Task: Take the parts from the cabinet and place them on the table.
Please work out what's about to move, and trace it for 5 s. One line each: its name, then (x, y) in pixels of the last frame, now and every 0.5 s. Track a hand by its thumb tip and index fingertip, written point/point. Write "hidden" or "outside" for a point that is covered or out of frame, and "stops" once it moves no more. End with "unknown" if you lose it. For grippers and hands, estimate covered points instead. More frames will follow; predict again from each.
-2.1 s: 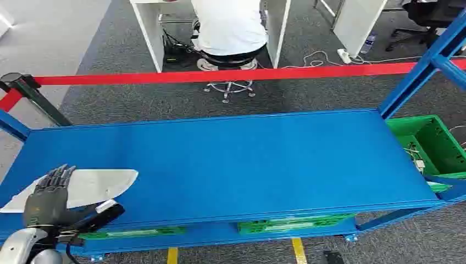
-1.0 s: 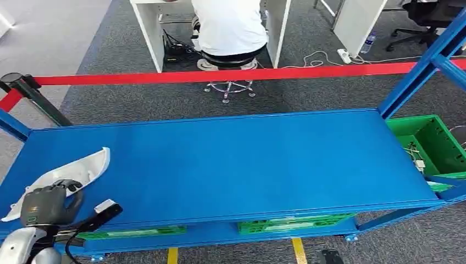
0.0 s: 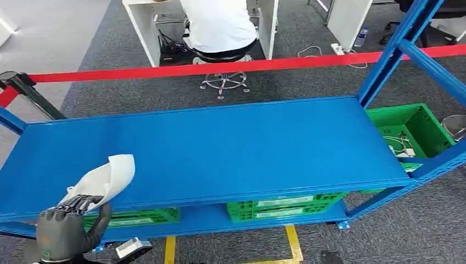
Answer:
white curved plastic cover: (98, 184) (104, 184) (107, 177) (122, 171) (145, 167) (169, 163) (178, 162) (185, 162) (191, 164) (180, 167) (181, 169)
left robot hand: (105, 202)/(102, 197) (111, 202)/(103, 197) (113, 196)/(100, 192) (126, 191)/(110, 186) (149, 187)/(133, 180) (172, 183)/(155, 175) (180, 182)/(164, 174) (188, 184)/(168, 175) (191, 188)/(169, 179) (181, 191)/(158, 183) (182, 192)/(160, 184)

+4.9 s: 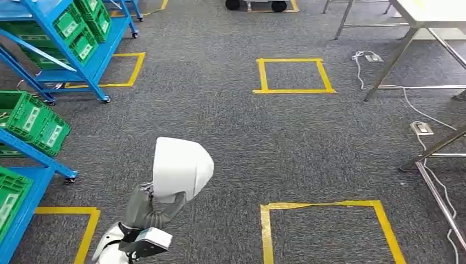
white curved plastic cover: (181, 168) (181, 170) (181, 169) (179, 168) (178, 168) (179, 168) (179, 168) (167, 172) (160, 174) (170, 173) (178, 170)
left robot hand: (182, 192)/(159, 184) (183, 193)/(160, 184) (182, 191)/(160, 183) (179, 191)/(157, 183) (179, 192)/(156, 184) (179, 192)/(157, 184) (180, 191)/(157, 183) (169, 194)/(147, 186) (163, 196)/(140, 188) (171, 196)/(150, 186) (178, 194)/(158, 182)

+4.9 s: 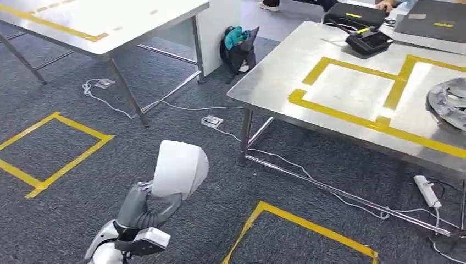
white curved plastic cover: (178, 170) (179, 170) (180, 170) (180, 166) (178, 161) (180, 158) (177, 152) (171, 142) (186, 139) (210, 146) (218, 152)
left robot hand: (178, 194)/(158, 182) (179, 194)/(158, 182) (180, 194)/(159, 182) (180, 190)/(159, 178) (178, 184)/(157, 172) (180, 181)/(159, 170) (179, 176)/(157, 165) (175, 166)/(155, 155) (185, 161)/(170, 149) (206, 163)/(199, 151) (218, 168)/(215, 141)

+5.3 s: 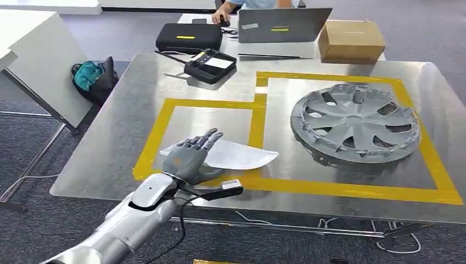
white curved plastic cover: (221, 155) (222, 153) (213, 150) (214, 137) (213, 119) (212, 100) (216, 86) (227, 74) (264, 70) (305, 69) (363, 76)
left robot hand: (224, 171)/(222, 133) (236, 177)/(222, 136) (197, 190)/(181, 144) (147, 197)/(126, 155) (109, 222)/(93, 192) (75, 252)/(65, 235) outside outside outside outside outside

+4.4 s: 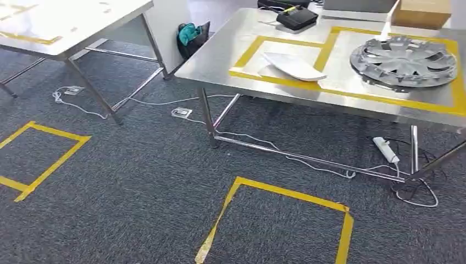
white curved plastic cover: (293, 67) (351, 74) (398, 80) hidden hidden hidden hidden hidden hidden hidden hidden

